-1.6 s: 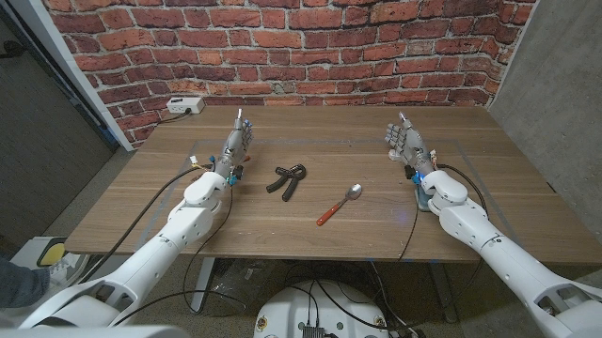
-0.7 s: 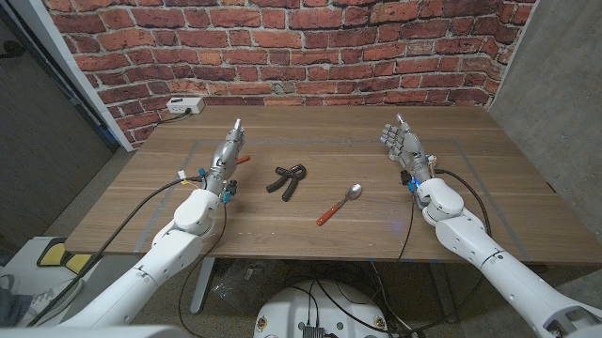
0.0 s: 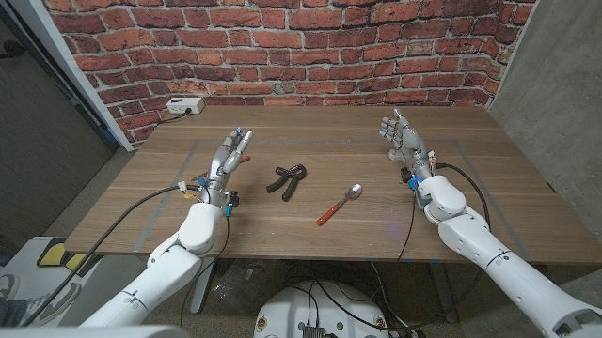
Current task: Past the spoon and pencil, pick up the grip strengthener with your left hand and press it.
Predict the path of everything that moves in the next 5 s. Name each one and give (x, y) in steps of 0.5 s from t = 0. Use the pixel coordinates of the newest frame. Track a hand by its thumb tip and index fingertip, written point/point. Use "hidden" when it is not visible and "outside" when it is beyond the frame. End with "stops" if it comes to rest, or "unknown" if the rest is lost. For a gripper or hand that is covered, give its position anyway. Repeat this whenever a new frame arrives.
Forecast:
left robot hand: (251, 131)/(239, 129) (260, 138)/(238, 131) (269, 144)/(238, 133) (277, 149)/(245, 133) (284, 154)/(252, 134) (291, 158)/(259, 134) (291, 161)/(263, 135) (292, 165)/(268, 140) (292, 170)/(271, 148) (294, 175)/(274, 153) (294, 179)/(278, 159)
right robot hand: (396, 110)/(383, 119) (397, 110)/(384, 121) (397, 111)/(386, 123) (397, 115)/(385, 126) (396, 118)/(385, 129) (396, 121)/(385, 132) stops

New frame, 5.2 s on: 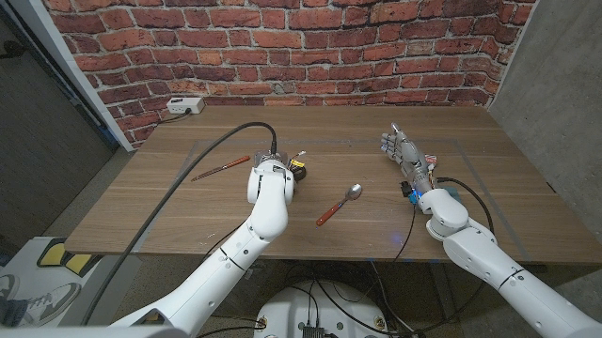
left robot hand: (294, 179)/(278, 161) (294, 180)/(278, 163) (293, 182)/(278, 166) (294, 184)/(279, 169) (295, 185)/(280, 172) (295, 186)/(280, 174) (295, 186)/(281, 175) (296, 187)/(283, 175) (297, 187)/(286, 175) stops

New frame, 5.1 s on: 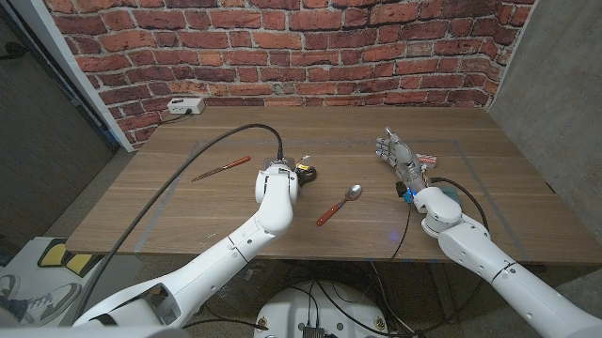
black grip strengthener: (296, 180) (297, 180) (298, 180) (299, 177) (298, 168) (297, 155) (296, 142) (296, 129) (296, 123) stops
left robot hand: (299, 190)/(288, 175) (300, 191)/(289, 175) (301, 192)/(290, 175) (302, 190)/(290, 172) (302, 181)/(289, 161) (302, 168)/(288, 149) (302, 156)/(287, 138) (302, 144)/(286, 127) (303, 137)/(286, 122) stops
right robot hand: (387, 128)/(377, 140) (387, 127)/(378, 139) (387, 127)/(378, 138) (388, 125)/(378, 137) (388, 124)/(378, 136) (387, 122)/(378, 134) (387, 122)/(378, 133) (387, 121)/(377, 131) (386, 119)/(376, 129) stops

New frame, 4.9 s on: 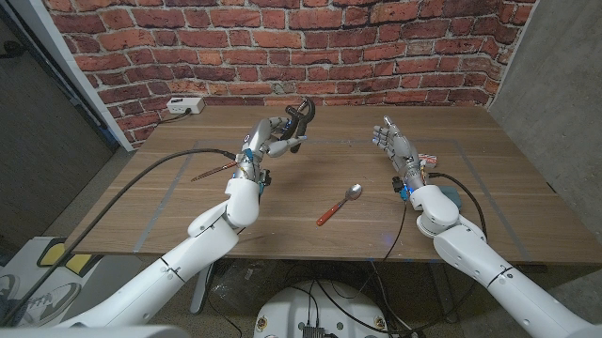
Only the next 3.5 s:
black grip strengthener: (299, 123) (298, 125) (296, 126) (295, 126) (293, 126) (289, 126) (284, 125) (281, 124)
left robot hand: (307, 138)/(290, 121) (305, 139)/(288, 123) (303, 140)/(287, 124) (303, 140)/(285, 125) (302, 140)/(284, 125) (297, 139)/(280, 124) (291, 138)/(276, 123) (287, 138)/(274, 122)

